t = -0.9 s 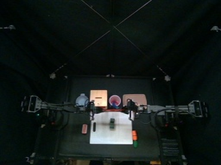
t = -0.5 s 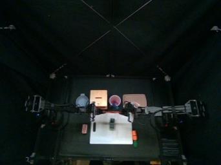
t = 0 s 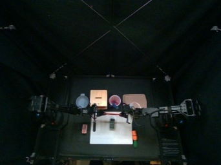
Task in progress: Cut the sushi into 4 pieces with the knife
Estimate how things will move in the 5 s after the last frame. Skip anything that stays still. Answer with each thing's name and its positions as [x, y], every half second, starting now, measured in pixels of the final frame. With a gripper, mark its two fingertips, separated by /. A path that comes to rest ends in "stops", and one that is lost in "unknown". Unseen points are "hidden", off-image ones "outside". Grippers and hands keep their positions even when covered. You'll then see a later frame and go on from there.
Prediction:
red toy knife: [112, 114] [112, 118] [113, 120] [113, 120] [113, 120] [112, 121] [112, 122] [112, 121] [112, 123] [112, 124] [112, 125]
robot's left gripper: [104, 112]/[104, 113] [105, 117]/[105, 117] [105, 118]/[105, 118] [105, 118]/[105, 118] [105, 118]/[105, 118] [105, 119]/[105, 120] [105, 120]/[105, 120] [106, 117]/[106, 117] [105, 119]/[105, 120] [104, 121]/[104, 122] [104, 122]/[104, 123]
robot's right gripper: [121, 116]/[122, 115] [122, 120]/[122, 120] [122, 122]/[122, 121] [122, 122]/[122, 122] [122, 122]/[122, 122] [122, 124]/[122, 123] [122, 124]/[122, 123] [122, 121]/[122, 121] [121, 124]/[121, 124] [121, 126]/[121, 126] [122, 128]/[122, 127]

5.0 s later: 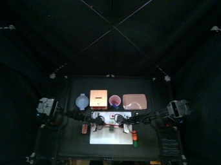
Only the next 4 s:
red toy knife: [112, 125] [112, 125] [112, 126] [112, 126] [112, 126] [112, 127] [112, 128] [112, 130] [112, 130]
robot's left gripper: [104, 122]/[104, 123] [104, 123]/[104, 123] [105, 123]/[105, 123] [105, 121]/[105, 122] [104, 123]/[104, 123] [104, 125]/[104, 126] stops

